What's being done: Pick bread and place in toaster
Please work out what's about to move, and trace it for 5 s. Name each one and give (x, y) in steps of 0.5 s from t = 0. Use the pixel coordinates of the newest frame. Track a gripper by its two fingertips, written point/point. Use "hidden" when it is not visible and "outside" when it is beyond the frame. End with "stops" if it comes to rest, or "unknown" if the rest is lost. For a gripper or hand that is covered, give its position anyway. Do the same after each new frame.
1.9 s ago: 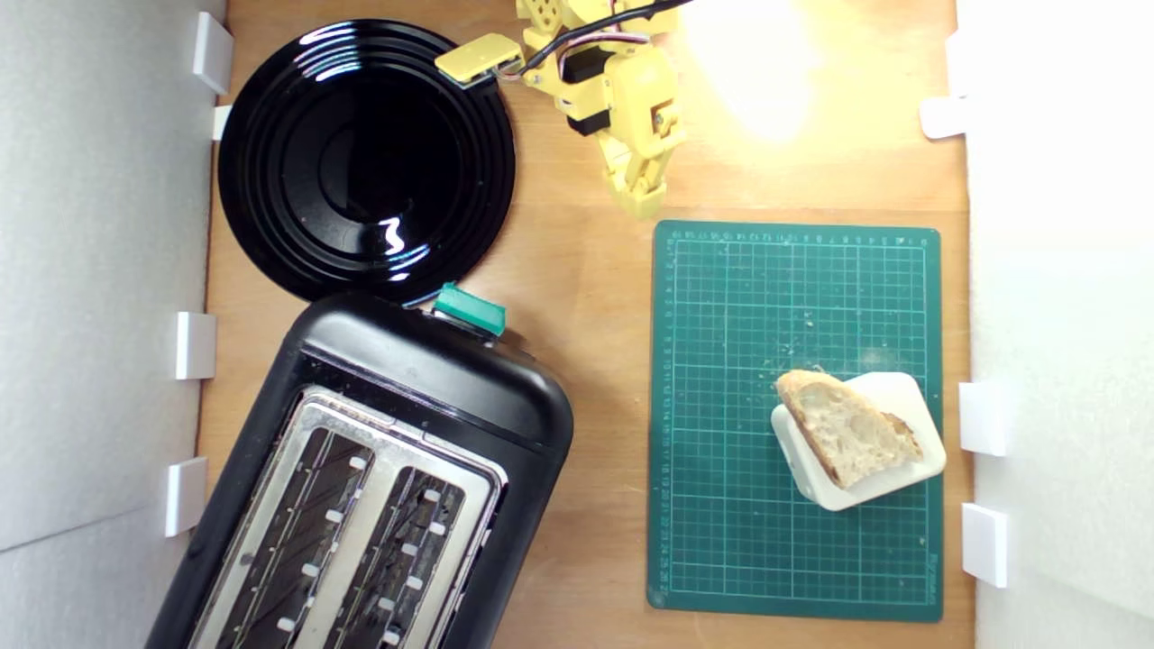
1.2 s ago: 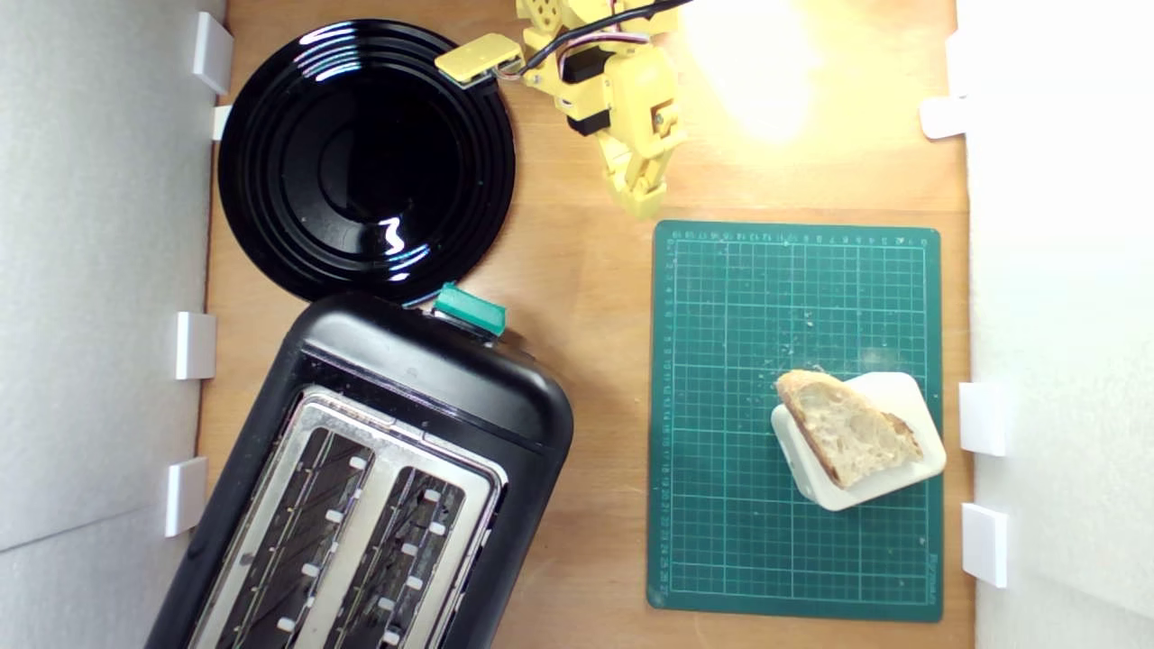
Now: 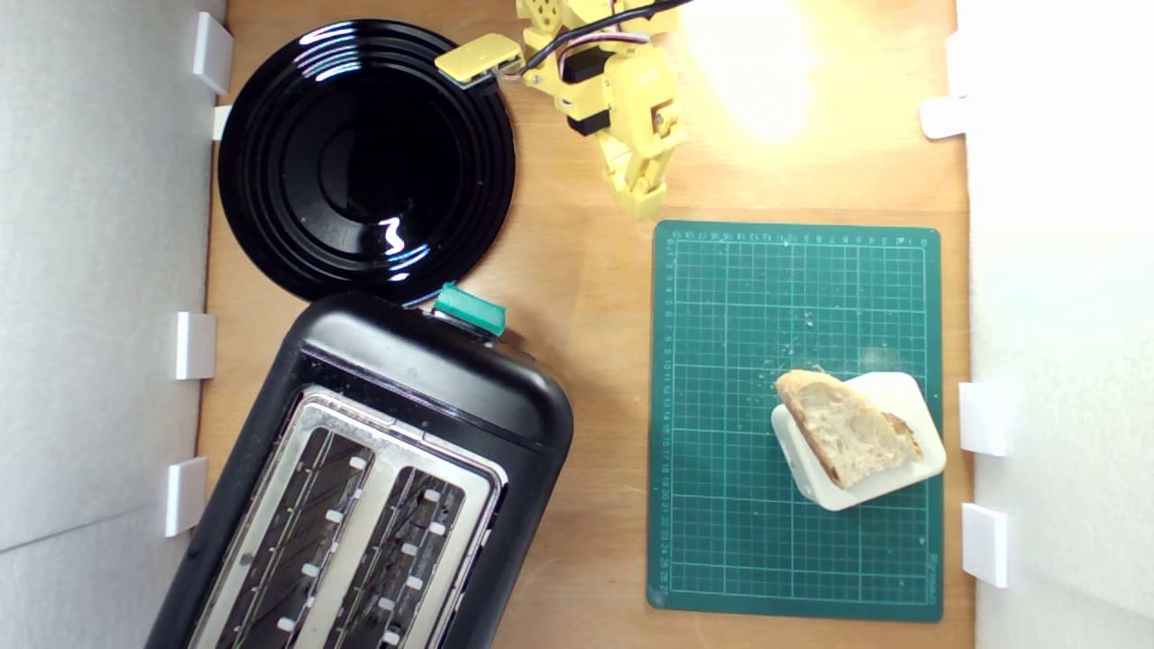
yellow robot gripper: (637, 207)/(646, 215) (637, 207)/(646, 215) (637, 207)/(646, 215) (642, 206)/(653, 213) (634, 222)/(645, 229) (642, 260)/(653, 267) (665, 276)/(677, 284) (692, 288)/(705, 296) (709, 306)/(730, 318) (708, 315)/(746, 335) (727, 318)/(775, 341)

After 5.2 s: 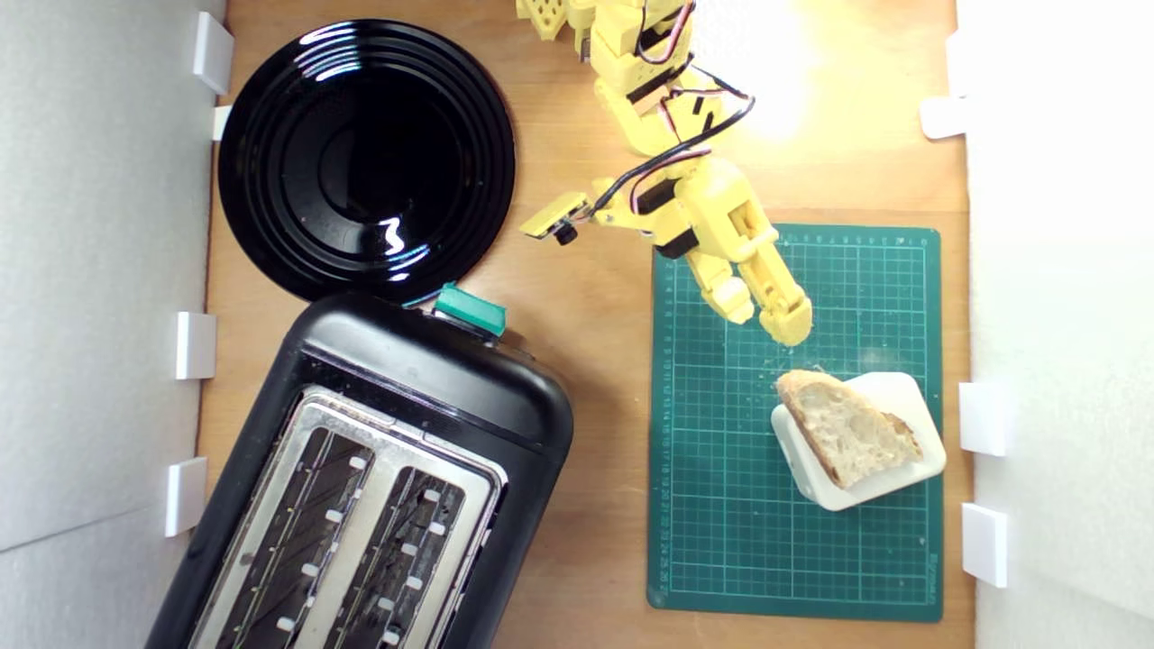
yellow robot gripper: (741, 319)/(790, 343) (749, 337)/(800, 360) (756, 355)/(809, 377) (759, 362)/(813, 384) (765, 365)/(820, 386) (776, 374)/(835, 394) (780, 383)/(842, 404) (783, 389)/(840, 408) (788, 393)/(830, 409) (792, 396)/(825, 410) (797, 400)/(831, 415)

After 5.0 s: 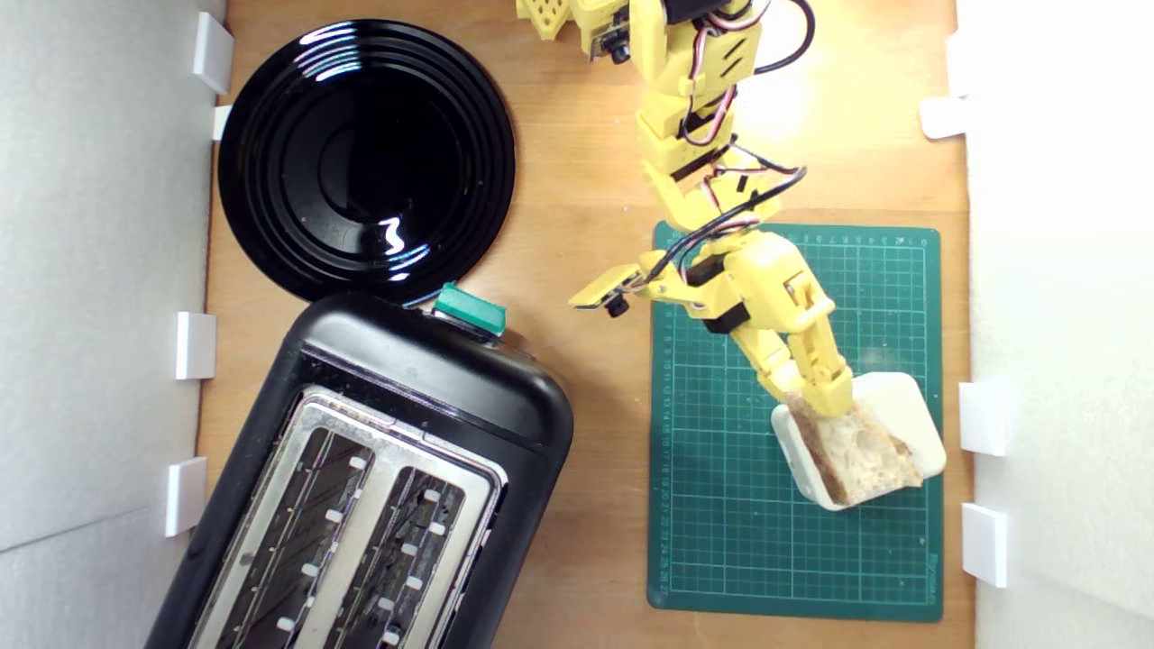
slice of bread: (851, 447) (888, 470) (847, 476) (612, 429) (435, 392) (363, 398) (308, 416) (312, 428) (298, 442) (303, 489) (310, 500)
yellow robot gripper: (797, 400)/(831, 415) (815, 407)/(869, 421) (769, 391)/(841, 406) (548, 327)/(633, 345) (393, 305)/(477, 338) (330, 319)/(407, 354) (283, 338)/(351, 377) (285, 356)/(350, 393) (273, 372)/(336, 410) (279, 420)/(341, 458) (266, 430)/(341, 478)

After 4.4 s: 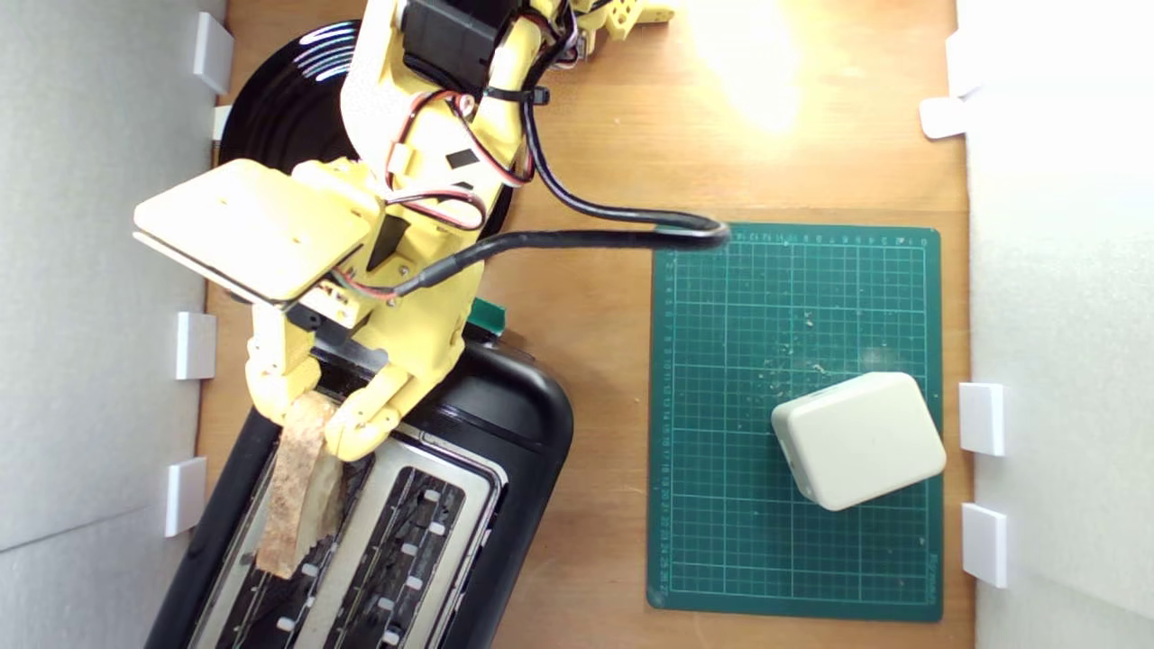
slice of bread: (301, 487) (308, 498) (316, 508) (328, 510) stops
yellow robot gripper: (281, 418)/(341, 454) (269, 428)/(341, 474) (256, 438)/(341, 494) (288, 431)/(393, 492) (447, 285)/(595, 292) (695, 234)/(743, 206) (708, 236)/(722, 240) (684, 223)/(693, 228) (660, 219)/(669, 225) (643, 217)/(653, 224) (636, 214)/(647, 221)

